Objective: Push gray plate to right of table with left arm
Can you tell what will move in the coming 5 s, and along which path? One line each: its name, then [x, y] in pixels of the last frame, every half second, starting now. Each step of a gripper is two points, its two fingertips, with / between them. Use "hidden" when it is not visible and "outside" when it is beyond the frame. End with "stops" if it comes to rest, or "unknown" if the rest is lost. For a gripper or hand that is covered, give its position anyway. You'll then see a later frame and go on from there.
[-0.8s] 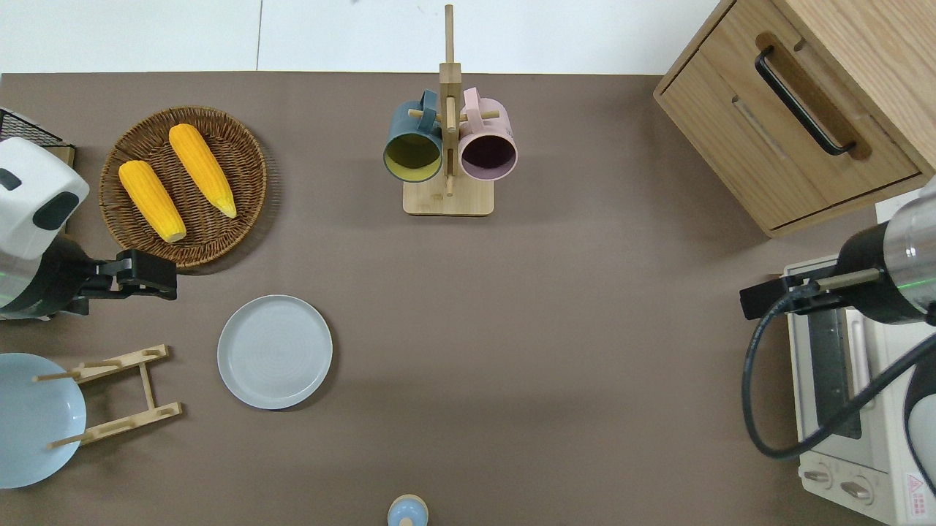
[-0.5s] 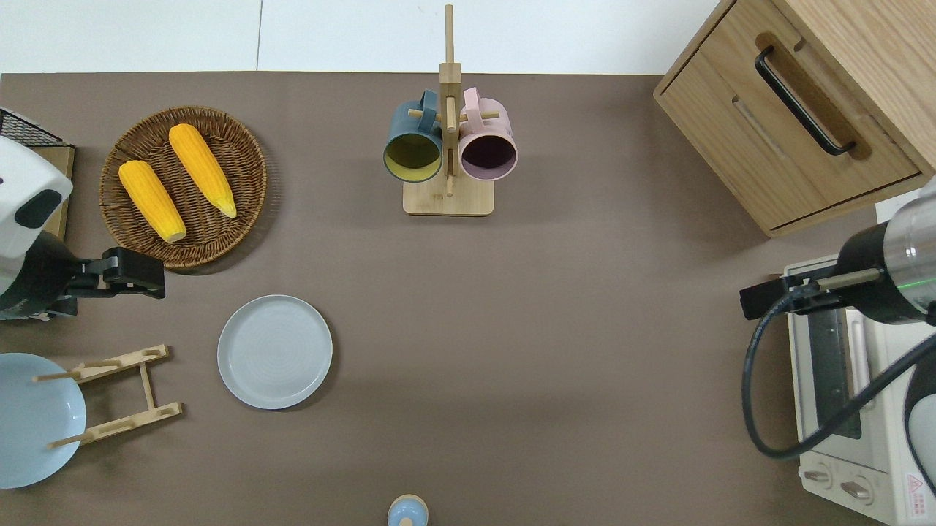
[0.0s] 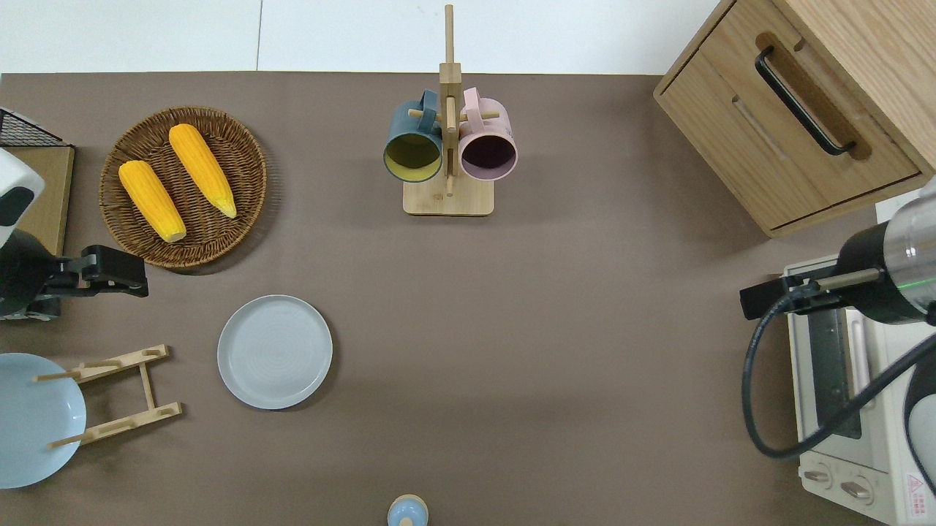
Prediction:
gray plate: [275, 352] [275, 352] [275, 352] [275, 352] [275, 352] [275, 352] [274, 353] [272, 353] [272, 354] [289, 350] [343, 343]
robot's left gripper: [143, 289]/[61, 308] [148, 290]/[67, 309] [190, 299]/[120, 315] [226, 334]/[168, 347] [239, 359]/[189, 370] [224, 367]/[214, 369] [221, 367]/[219, 368] [221, 367]/[219, 368] [222, 367]/[220, 367] [268, 363]/[267, 363] [330, 358]/[329, 358]

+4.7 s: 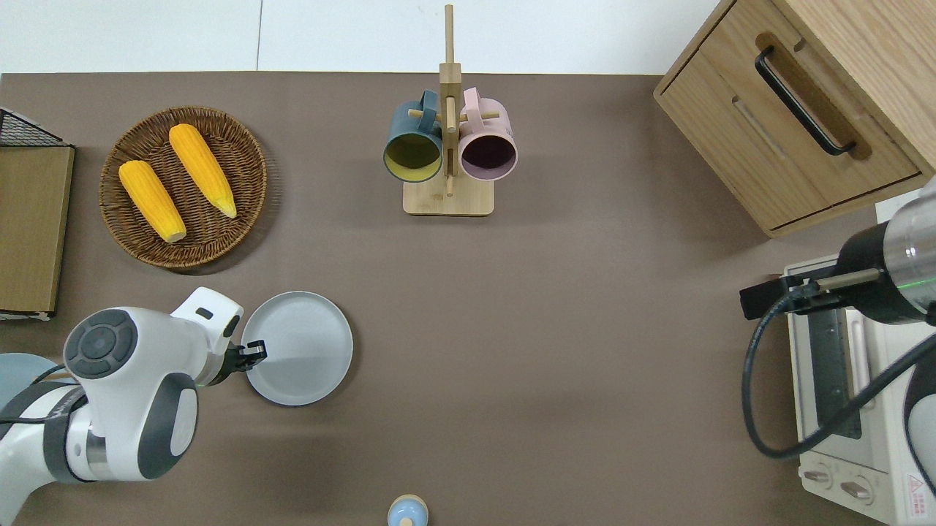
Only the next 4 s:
gray plate: [297, 348] [366, 341] [435, 334] [491, 333] [514, 333] stops
robot's left gripper: [292, 360]/[291, 361] [343, 357]/[341, 358] [394, 359]/[392, 359] [446, 364]/[444, 365] [478, 364]/[471, 369] [480, 344]/[438, 368] [423, 334]/[367, 352] [300, 322]/[231, 333] [231, 307]/[153, 314]

